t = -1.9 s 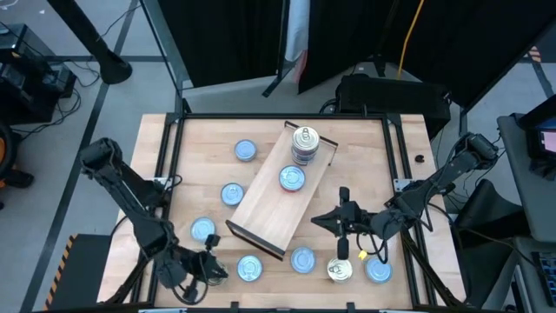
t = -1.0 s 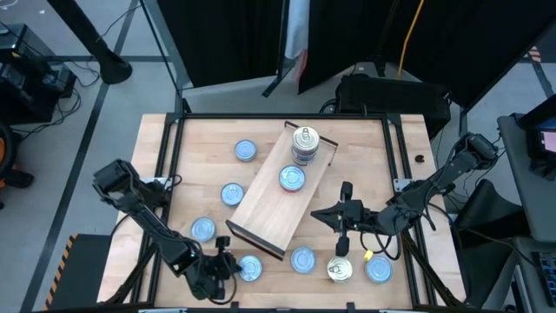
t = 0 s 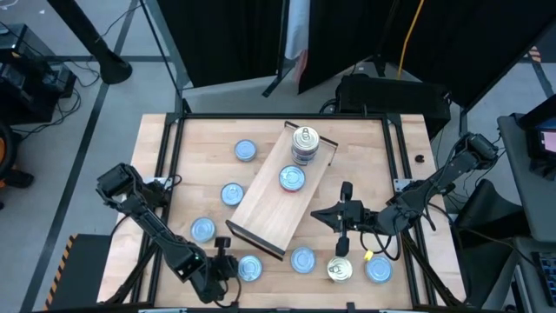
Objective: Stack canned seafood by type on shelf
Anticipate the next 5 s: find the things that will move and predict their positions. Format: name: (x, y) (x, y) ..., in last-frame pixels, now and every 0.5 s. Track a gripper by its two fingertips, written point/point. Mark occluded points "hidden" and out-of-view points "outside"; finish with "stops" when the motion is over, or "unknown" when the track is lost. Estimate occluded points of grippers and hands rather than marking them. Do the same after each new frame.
red-label can with blue lid: (249, 268) (250, 268) (251, 268) (243, 268) (237, 267) (237, 267) (237, 272) (237, 274) (238, 272) (241, 272) (248, 286)
robot's left gripper: (237, 268)/(237, 269) (237, 268)/(237, 269) (237, 269)/(237, 270) (234, 270)/(234, 270) (227, 267)/(227, 267) (217, 284)/(215, 286) (239, 286)/(222, 289) (242, 274)/(227, 273) (244, 278)/(230, 276) (244, 272)/(236, 272) (251, 286)/(244, 292)

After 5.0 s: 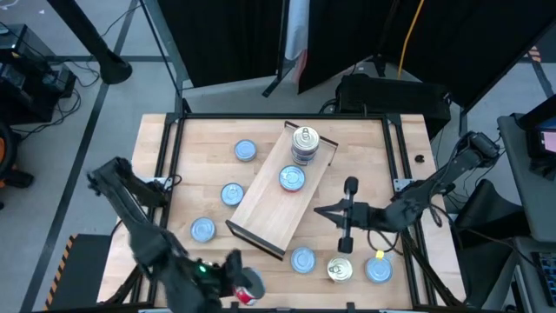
red-label can with blue lid: (248, 286) (268, 153) (295, 172) (294, 173) stops
robot's left gripper: (251, 286)/(244, 292) (266, 148)/(266, 163) (293, 161)/(295, 169) (296, 170)/(298, 175) (291, 167)/(294, 172) (291, 167)/(294, 172) (287, 164)/(293, 172) (286, 164)/(293, 172) (275, 163)/(281, 172) (249, 159)/(254, 172) (241, 168)/(248, 180)
robot's right gripper: (314, 209)/(314, 209) (328, 198)/(328, 198) (332, 193)/(332, 193) (337, 189)/(337, 189) (340, 194)/(340, 194) (340, 194)/(340, 194) (340, 194)/(340, 194) (340, 194)/(340, 194) (340, 195)/(340, 195) (316, 188)/(316, 188) (303, 188)/(303, 188)

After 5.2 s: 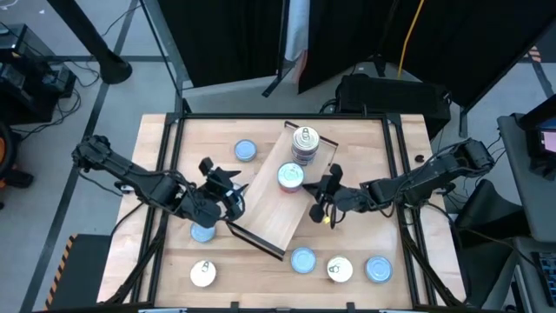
robot's left gripper: (241, 171)/(248, 183) (238, 187)/(244, 200) (231, 193)/(237, 207) (226, 192)/(231, 205) (220, 202)/(224, 216) (220, 209)/(224, 222) stops
robot's right gripper: (302, 185)/(302, 185) (314, 204)/(314, 204) (336, 234)/(336, 234) (333, 266)/(333, 266) (347, 298)/(347, 298) (351, 279)/(351, 279) (352, 277)/(352, 277) (352, 276)/(352, 276) (350, 275)/(350, 275) (350, 276)/(350, 276) (355, 281)/(355, 281)

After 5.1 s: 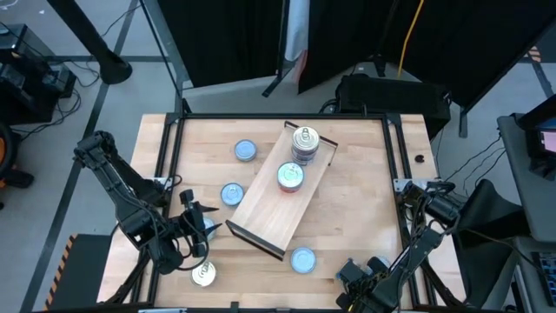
blue-label can with gold lid: (346, 269) (347, 270) hidden hidden hidden hidden hidden (304, 230) (306, 128) (299, 130) (305, 138)
robot's left gripper: (219, 210)/(222, 223) (220, 209)/(223, 223) (220, 209)/(223, 223) (221, 205)/(225, 218) (223, 200)/(227, 213) (223, 198)/(228, 211) (223, 198)/(228, 211) (219, 191)/(224, 205) (218, 190)/(223, 203) stops
robot's right gripper: (354, 282)/(354, 282) (355, 290)/(355, 290) (344, 289)/(339, 274) (354, 284)/(340, 265) (351, 276)/(339, 261) (347, 274)/(340, 264) (338, 286)/(332, 274) (306, 244)/(301, 229) (312, 120)/(316, 109) (297, 133)/(303, 127) (306, 138)/(310, 134)

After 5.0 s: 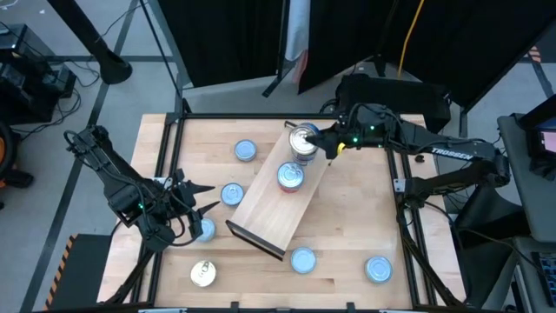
robot's left gripper: (216, 188)/(220, 201) (216, 188)/(220, 202) (216, 188)/(220, 202) (216, 188)/(220, 202) (216, 188)/(220, 202) (215, 191)/(219, 205) (214, 199)/(217, 212) (197, 239)/(195, 252) (185, 243)/(185, 252) (190, 240)/(191, 241) (192, 236)/(192, 236)
robot's right gripper: (306, 138)/(310, 134) (305, 137)/(309, 133) (306, 134)/(313, 130) (306, 133)/(316, 125) (311, 131)/(321, 120) (334, 167)/(336, 148) (324, 227)/(325, 205) (322, 257)/(326, 234) (320, 266)/(326, 246) stops

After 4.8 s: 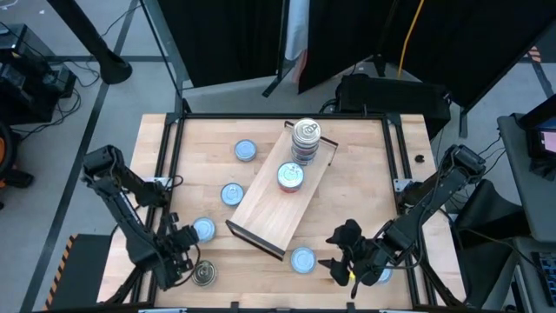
robot's left gripper: (190, 238)/(191, 238) (189, 234)/(189, 234) (192, 236)/(192, 236) (191, 237)/(191, 237) (192, 236)/(192, 236) (192, 236)/(192, 236) (187, 236)/(187, 236) (187, 252)/(187, 252) (191, 225)/(190, 237) (200, 222)/(190, 238) (204, 229)/(195, 239)

